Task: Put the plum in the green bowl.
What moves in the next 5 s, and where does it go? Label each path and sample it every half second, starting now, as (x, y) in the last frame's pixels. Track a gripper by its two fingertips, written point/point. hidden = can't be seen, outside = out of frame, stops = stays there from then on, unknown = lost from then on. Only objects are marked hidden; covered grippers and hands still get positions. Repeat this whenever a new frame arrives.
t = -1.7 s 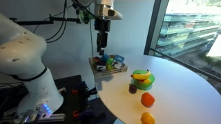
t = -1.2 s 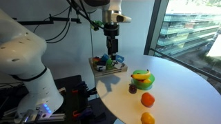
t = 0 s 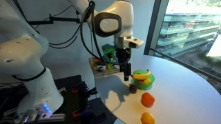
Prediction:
dark purple plum: (133, 89) (133, 89) (133, 89) (133, 89) (133, 89) (133, 89) (133, 89) (133, 89) (135, 91) (140, 86) (145, 82)
gripper: (126, 81)/(122, 73) (125, 82)/(121, 73) (130, 87)/(125, 78) (131, 90)/(125, 81) (133, 90)/(126, 82) (137, 92)/(130, 84) (137, 93)/(130, 85) (137, 93)/(132, 88) (137, 96)/(133, 90) (140, 92)/(136, 85) (146, 86)/(142, 80)

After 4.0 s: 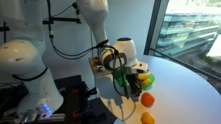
dark purple plum: (135, 91) (140, 86) (145, 82) (149, 78) (150, 75) (150, 77) stops
gripper: (137, 96)/(133, 90) (140, 92)/(136, 85) (146, 86)/(142, 80) (151, 81)/(148, 75) (152, 79)/(149, 73) (152, 80)/(149, 75) (152, 82)/(149, 77) (152, 82)/(148, 74) (152, 81)/(147, 74) (149, 77)/(145, 70) (143, 76)/(140, 69)

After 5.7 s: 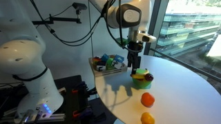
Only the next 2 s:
gripper: (133, 74)/(129, 68) (130, 71)/(123, 65) (124, 66)/(116, 59) (120, 59)/(113, 52) (118, 55)/(112, 48)

